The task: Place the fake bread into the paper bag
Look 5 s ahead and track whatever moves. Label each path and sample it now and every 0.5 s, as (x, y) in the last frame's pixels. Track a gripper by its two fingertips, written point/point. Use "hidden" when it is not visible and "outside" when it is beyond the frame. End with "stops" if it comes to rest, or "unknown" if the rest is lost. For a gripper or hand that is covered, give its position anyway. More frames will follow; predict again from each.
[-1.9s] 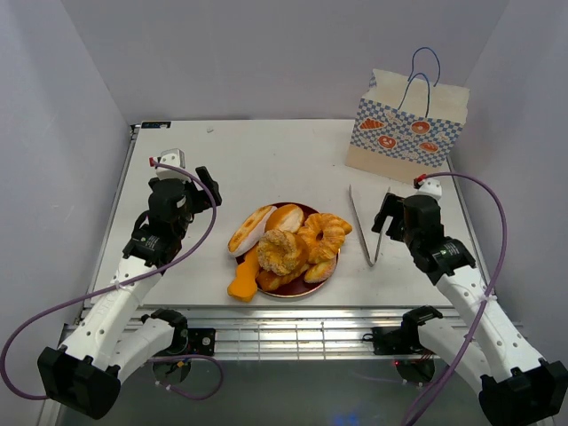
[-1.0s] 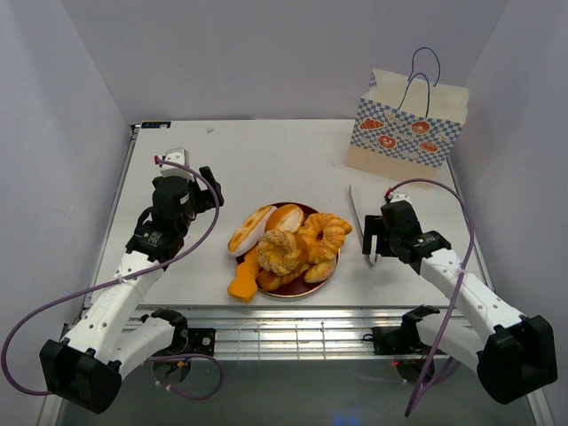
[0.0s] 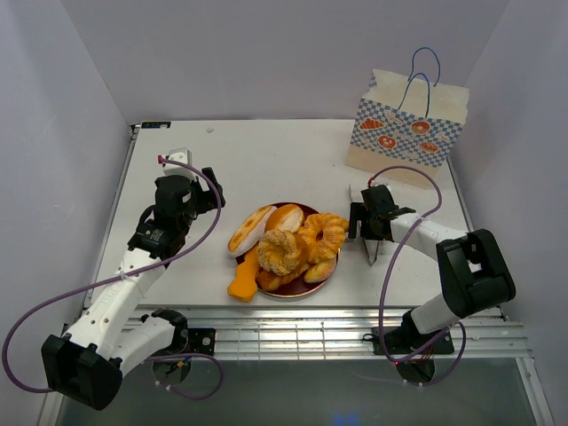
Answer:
metal tongs: (370, 225) (371, 225) (376, 220) (386, 207) (362, 210) (339, 229) (324, 250) (323, 253) (321, 232) (339, 135) (389, 92)
sugared round bread: (282, 252) (282, 252) (282, 252) (282, 252) (282, 252) (282, 252) (282, 251) (282, 246) (275, 221) (300, 105) (358, 61)
robot's right gripper: (355, 233)/(381, 235) (361, 231)/(379, 232) (369, 227)/(389, 229) (376, 217)/(397, 218) (358, 216)/(377, 212) (341, 242)/(355, 232) (324, 270)/(337, 255) (331, 261)/(332, 259) (328, 245)/(331, 242) (335, 152)/(339, 150) (383, 101)/(387, 101)

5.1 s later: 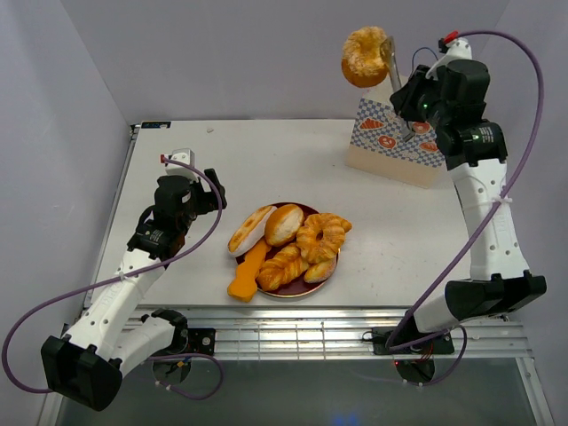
metal tongs: (397, 87) (453, 92) (478, 113) (461, 120) (452, 118) (444, 107) (425, 106) (370, 197) (365, 237) (364, 250) (358, 254)
sugared round bread: (367, 57) (433, 60) (464, 82) (441, 95) (424, 99) hidden hidden hidden hidden hidden hidden
robot's right gripper: (393, 97)/(397, 98) (460, 97)/(464, 99) (471, 124)/(474, 127) (455, 129)/(458, 131) (441, 126)/(452, 133) (445, 114)/(457, 120) (414, 116)/(429, 116) (351, 215)/(364, 209) (365, 244)/(379, 242) (360, 260)/(373, 259) (355, 263)/(366, 263)

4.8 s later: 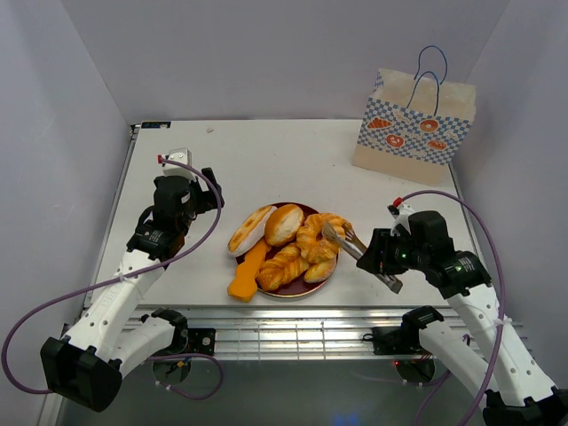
metal tongs: (359, 255) (355, 252) (374, 193) (422, 117) (465, 82) (482, 95) (478, 103) (471, 105) (469, 103) (469, 99) (427, 113)
twisted ring bread: (320, 238) (319, 235) (339, 156) (405, 63) (473, 27) (486, 54) (474, 68) (463, 74) (452, 106) hidden hidden
robot's right gripper: (357, 263)/(371, 263) (355, 261)/(361, 261) (367, 210)/(374, 208) (407, 129)/(417, 130) (459, 88)/(470, 92) (487, 104)/(496, 110) (470, 113)/(477, 118) (465, 113)/(472, 118) (458, 108)/(473, 119) (457, 105)/(473, 116) (423, 117)/(439, 123)

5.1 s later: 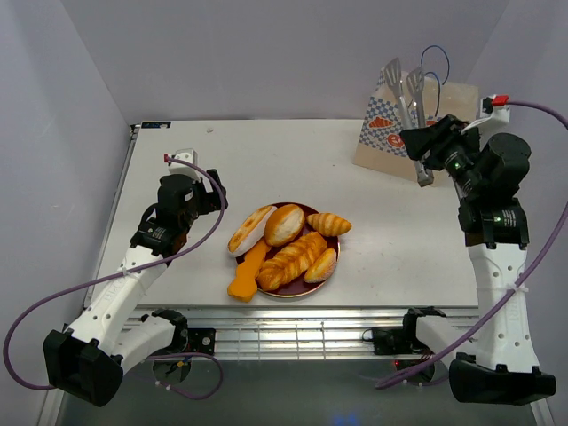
metal tongs: (412, 119) (355, 209) (367, 230) (362, 245) (356, 248) (358, 235) (373, 193) (402, 130) (458, 101) (475, 129) (462, 123)
small striped croissant: (329, 225) (329, 225) (329, 225) (329, 225) (327, 222) (328, 208) (346, 157) (388, 82) (461, 55) (478, 98) (460, 93)
robot's right gripper: (402, 131)/(417, 135) (352, 216)/(365, 213) (363, 238)/(379, 236) (360, 251)/(376, 251) (352, 256)/(361, 257) (354, 246)/(360, 247) (367, 207)/(374, 207) (395, 139)/(403, 140) (439, 108)/(448, 112) (469, 134)/(474, 141) (456, 130)/(462, 138)

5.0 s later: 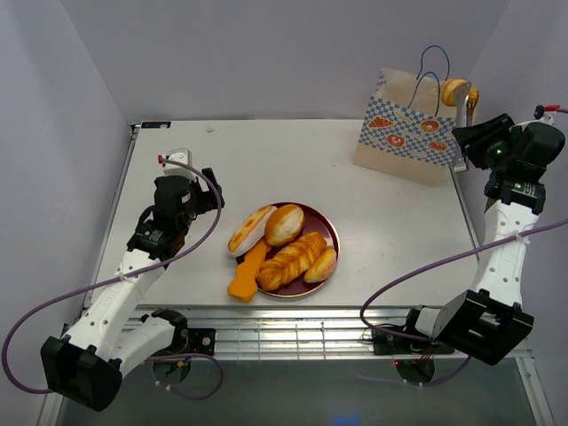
metal tongs: (462, 123) (461, 122) (458, 118) (384, 156) (359, 207) (361, 237) (362, 259) (360, 268) (357, 272) (357, 262) (364, 220)
small oval bread roll: (320, 265) (320, 265) (320, 265) (320, 265) (320, 265) (320, 265) (320, 265) (320, 265) (321, 265) (319, 257) (326, 208)
robot's right gripper: (456, 130)/(462, 138) (452, 127)/(459, 137) (455, 126)/(465, 134) (377, 166)/(388, 165) (354, 224)/(366, 220) (360, 247)/(373, 247) (359, 268)/(371, 269) (356, 275)/(367, 276) (356, 281)/(363, 281) (356, 272)/(363, 272) (360, 247)/(366, 247)

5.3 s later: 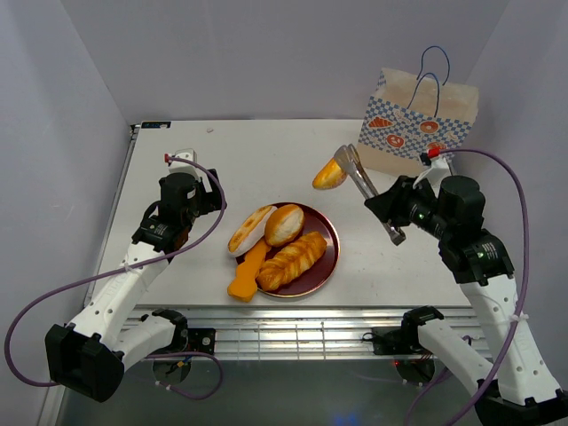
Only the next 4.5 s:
metal tongs: (368, 191) (418, 130) (467, 85) (476, 97) (458, 99) (426, 110) (379, 138) (316, 223) (295, 284) (280, 303)
small oval bread roll: (332, 172) (396, 103) (459, 55) (466, 80) (433, 117) hidden hidden hidden hidden hidden
robot's left gripper: (191, 194)/(221, 190) (192, 195)/(222, 191) (192, 195)/(222, 191) (193, 195)/(223, 191) (194, 195)/(223, 192) (194, 195)/(223, 191) (191, 195)/(221, 191) (187, 195)/(217, 190) (179, 193)/(209, 187) (179, 193)/(209, 186)
robot's right gripper: (367, 200)/(373, 200) (393, 122)/(401, 125) (465, 94)/(472, 99) (463, 105)/(469, 111) (446, 105)/(458, 114) (449, 98)/(462, 106) (362, 156)/(372, 155) (316, 245)/(322, 235) (299, 300)/(306, 284) (287, 317)/(294, 296)

